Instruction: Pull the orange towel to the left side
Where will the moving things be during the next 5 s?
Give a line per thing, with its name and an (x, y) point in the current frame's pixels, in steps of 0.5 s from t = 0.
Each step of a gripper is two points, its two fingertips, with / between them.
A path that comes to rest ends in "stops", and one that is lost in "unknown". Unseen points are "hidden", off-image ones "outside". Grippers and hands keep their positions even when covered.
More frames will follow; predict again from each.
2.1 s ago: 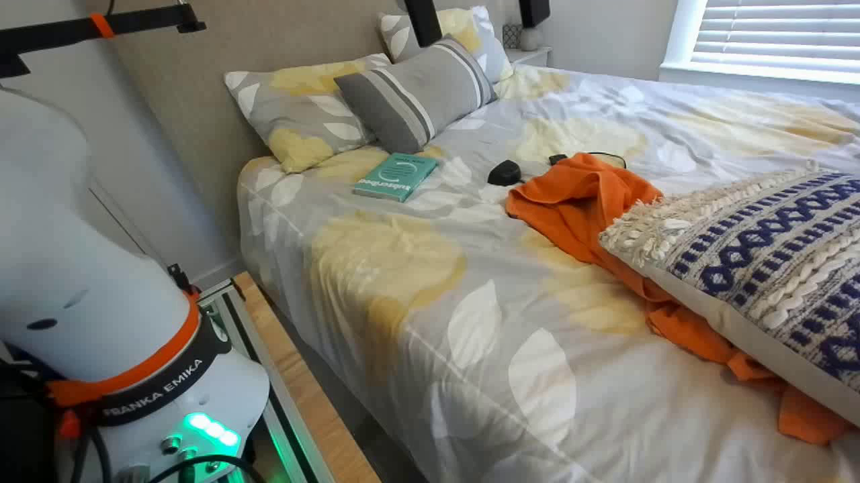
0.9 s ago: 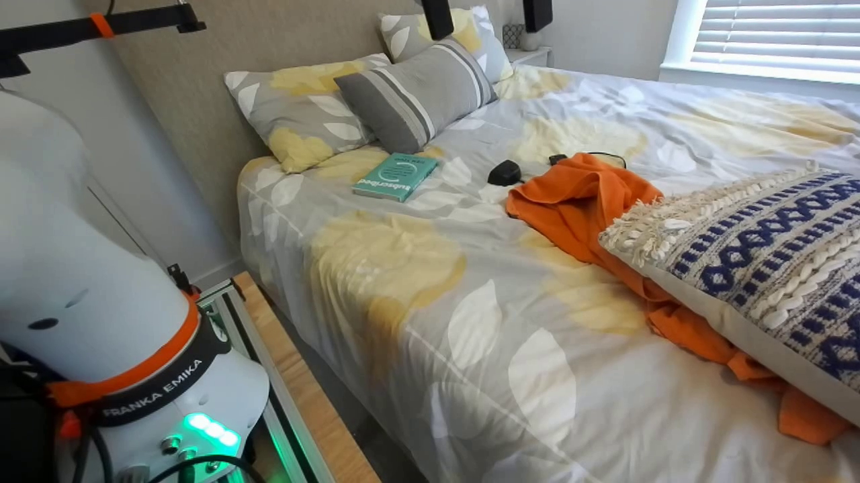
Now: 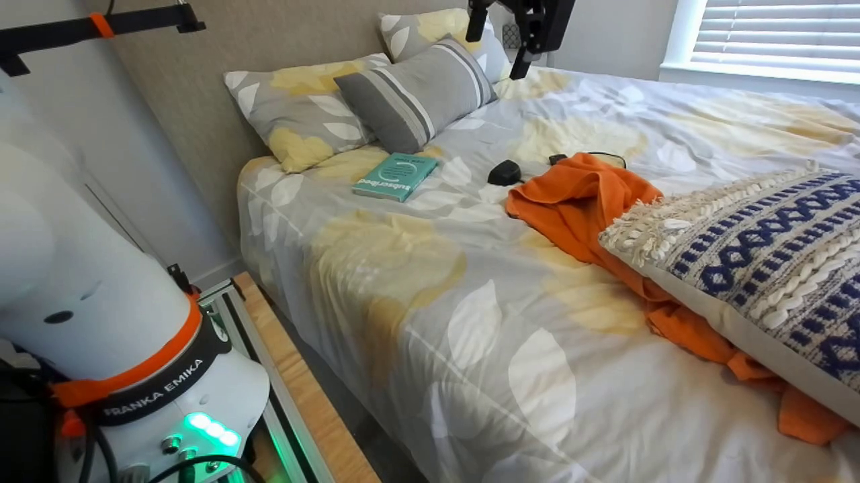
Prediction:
gripper: (517, 79)/(475, 45) (520, 92)/(486, 58) (521, 89)/(487, 56) (517, 100)/(491, 71) (537, 133)/(521, 109) (542, 163)/(536, 138) (575, 177)/(571, 150) (589, 183)/(584, 156) (593, 185)/(590, 167) (595, 183)/(593, 170) (591, 175)/(591, 174)

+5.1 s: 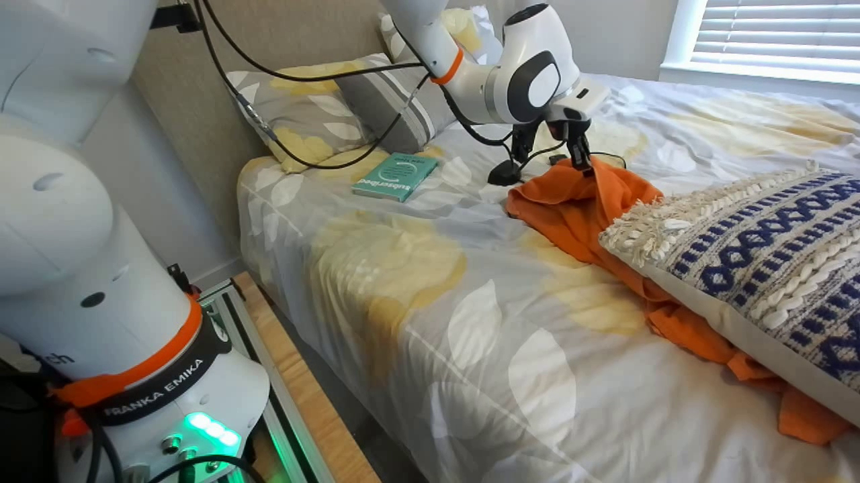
orange towel: (645, 268) (637, 262) (624, 254) (604, 241) (599, 239) (585, 224) (559, 210) (533, 212) (516, 217) (511, 222) (508, 227)
gripper: (589, 175)/(589, 174) (551, 158)/(551, 158) (477, 132)/(477, 132) (417, 108)/(417, 107) (413, 105)/(412, 105) (402, 50)/(401, 49) outside outside outside outside outside

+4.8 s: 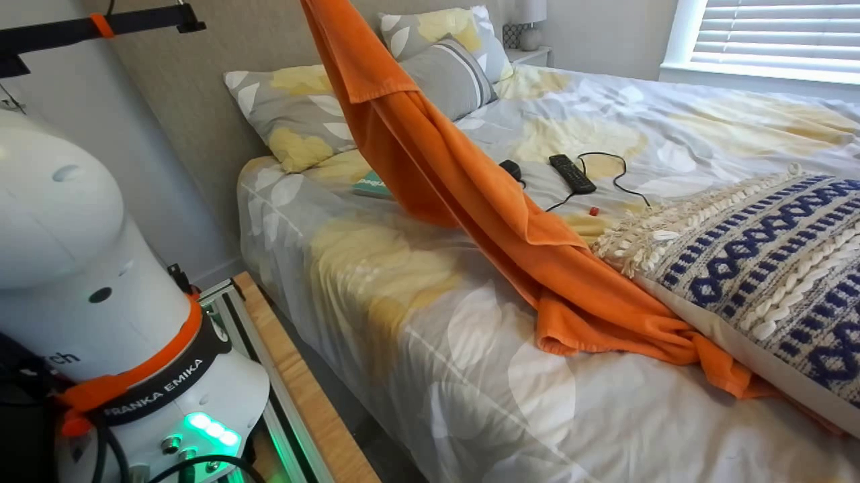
orange towel: (511, 224) (505, 230) (500, 237) (494, 243) (494, 244) (494, 245) (494, 247) (500, 255) (514, 265) (524, 273) (527, 275)
gripper: outside outside outside outside outside outside outside (294, 20)/(292, 19) (328, 40)/(324, 38) (336, 41)/(307, 25) (347, 69)/(306, 40)

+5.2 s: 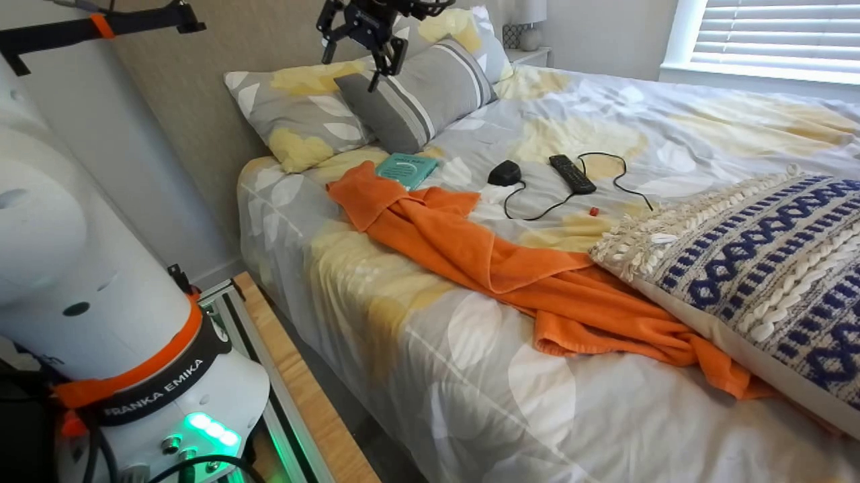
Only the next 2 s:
gripper: (371, 91)/(329, 66) (425, 130)/(377, 113) (429, 127)/(380, 112) (459, 140)/(414, 130) (469, 163)/(427, 155)

